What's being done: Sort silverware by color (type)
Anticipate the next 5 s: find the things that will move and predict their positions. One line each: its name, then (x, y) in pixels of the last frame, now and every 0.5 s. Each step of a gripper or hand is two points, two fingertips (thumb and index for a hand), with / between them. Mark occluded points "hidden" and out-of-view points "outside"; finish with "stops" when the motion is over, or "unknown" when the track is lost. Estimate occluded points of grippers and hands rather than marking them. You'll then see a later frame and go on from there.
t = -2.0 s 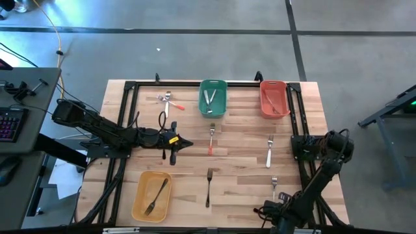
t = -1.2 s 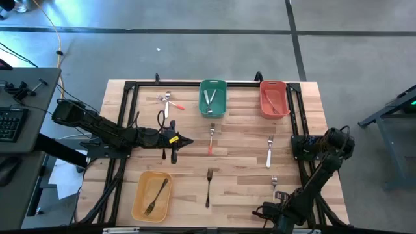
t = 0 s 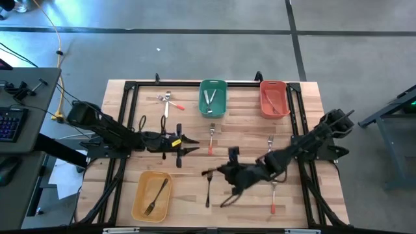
dark metal fork: (219, 169) (217, 164) (215, 159) (213, 157) (209, 157) (197, 157) hidden hidden (149, 193) (151, 196) (152, 197)
robot's left gripper: (200, 144)/(200, 148) (202, 154)/(201, 163) (204, 155)/(204, 165) (210, 160)/(210, 165) (209, 160)/(209, 160) (202, 158)/(202, 158) (181, 171)/(181, 172) (164, 189)/(165, 190) (158, 188)/(159, 189) (158, 185)/(160, 189) (167, 185)/(170, 189)
robot's right gripper: (218, 169)/(218, 169) (209, 164)/(209, 164) (208, 158)/(208, 158) (207, 158)/(207, 158) (207, 160)/(207, 159) (212, 154)/(213, 148) (219, 150)/(219, 150) (220, 150)/(220, 150) (220, 150)/(220, 150) (220, 150)/(220, 150) (220, 154)/(220, 154)

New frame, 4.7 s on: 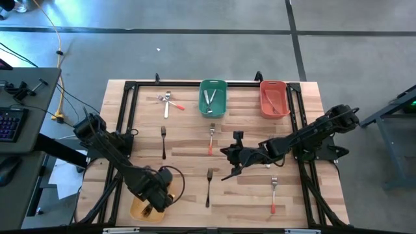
red-handled fork: (171, 103) (171, 103) (171, 103) hidden (171, 103) (171, 103) (171, 103) (171, 103) (171, 101) (177, 97) (185, 94)
robot's left gripper: (160, 186)/(163, 191) (174, 170)/(175, 172) (182, 131)/(182, 131) (182, 112)/(182, 112) (175, 107)/(174, 110) (172, 102)/(172, 106) (173, 102)/(173, 106) (173, 102)/(172, 106) (171, 102)/(171, 102) (174, 97)/(174, 97) (182, 96)/(182, 96)
robot's right gripper: (220, 150)/(220, 150) (217, 161)/(217, 161) (221, 158)/(221, 158) (224, 153)/(224, 153) (223, 146)/(223, 146) stops

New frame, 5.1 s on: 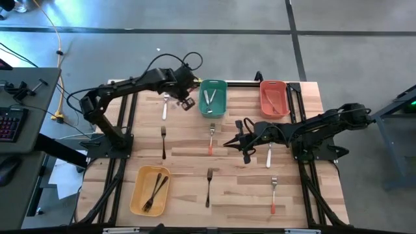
red-handled fork: (187, 93) (203, 90) (209, 93) (211, 96) hidden hidden (212, 103) stops
robot's left gripper: (186, 95)/(186, 95) (203, 91)/(203, 91) (210, 90)/(210, 90) (210, 95)/(211, 95) (211, 91)/(213, 93) (216, 111)/(216, 111) (202, 124)/(202, 124) (193, 124)/(193, 124) (193, 124)/(193, 124) (192, 118)/(192, 118) (191, 115)/(191, 115)
robot's right gripper: (224, 145)/(224, 145) (225, 147)/(225, 147) (226, 147)/(226, 147) (226, 147)/(226, 147) (227, 148)/(227, 148) (240, 115)/(240, 115) (236, 100)/(236, 100) (226, 93)/(226, 93) (232, 84)/(232, 84) (242, 98)/(242, 98) (241, 100)/(241, 100)

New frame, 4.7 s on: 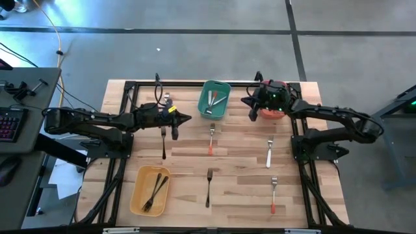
hand on the right: outside outside outside outside (231, 233)/(226, 227) (229, 229)/(224, 223) (226, 226)/(224, 220) (228, 225)/(224, 219) (231, 223)/(227, 217) stops
robot's left gripper: (191, 117)/(191, 117) (190, 113)/(190, 113) (188, 106)/(188, 106) (190, 108)/(190, 108) stops
robot's right gripper: (241, 100)/(241, 100) (241, 99)/(241, 99) (237, 94)/(237, 94) (219, 91)/(220, 89) (215, 108)/(213, 103) (211, 107)/(209, 102) (213, 109)/(211, 104) (214, 110)/(212, 105) (214, 105)/(213, 101) (216, 108)/(214, 104) (215, 105)/(215, 104)

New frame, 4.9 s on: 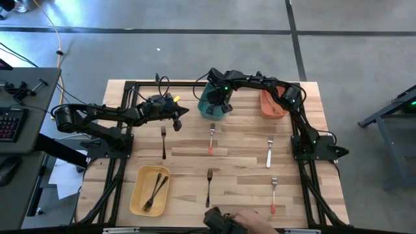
red-handled fork: (213, 103) (214, 99) hidden hidden (269, 97) (270, 98) hidden (268, 99) stops
robot's left gripper: (189, 110)/(189, 110) (189, 110)/(189, 110) (189, 110)/(189, 110) (188, 111)/(188, 111) (189, 110)/(189, 110) (189, 109)/(189, 109) (189, 109)/(189, 109) (190, 111)/(190, 111) (191, 117)/(191, 117) (186, 110)/(186, 110) (165, 109)/(168, 110)
robot's right gripper: (215, 105)/(214, 104) (214, 99)/(214, 99) (224, 86)/(224, 86) (253, 79)/(253, 79) (273, 85)/(273, 85) (271, 91)/(271, 91) (256, 89)/(258, 88) (236, 102)/(236, 101) (226, 83)/(226, 83) (229, 88)/(229, 88) (241, 90)/(241, 90)

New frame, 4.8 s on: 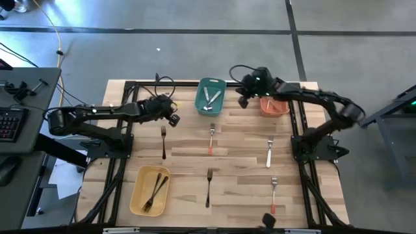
white-handled fork: (165, 107) (165, 106) (164, 106) (173, 100) (196, 85) (210, 93) (211, 98) stops
robot's left gripper: (173, 108)/(174, 109) (160, 107)/(165, 109) (163, 107)/(167, 108) (168, 101)/(169, 101) (197, 84)/(198, 84) (212, 93)/(213, 94) (209, 91)/(212, 93) (211, 103)/(211, 103) (202, 110)/(202, 111) stops
robot's right gripper: (236, 90)/(236, 90) (244, 88)/(244, 88) (242, 94)/(242, 94) (242, 98)/(242, 98) (242, 98)/(242, 98) (242, 100)/(242, 100) (243, 98)/(243, 98) (253, 99)/(253, 99) (236, 123)/(236, 123) (222, 138)/(221, 133) (215, 139)/(213, 134)

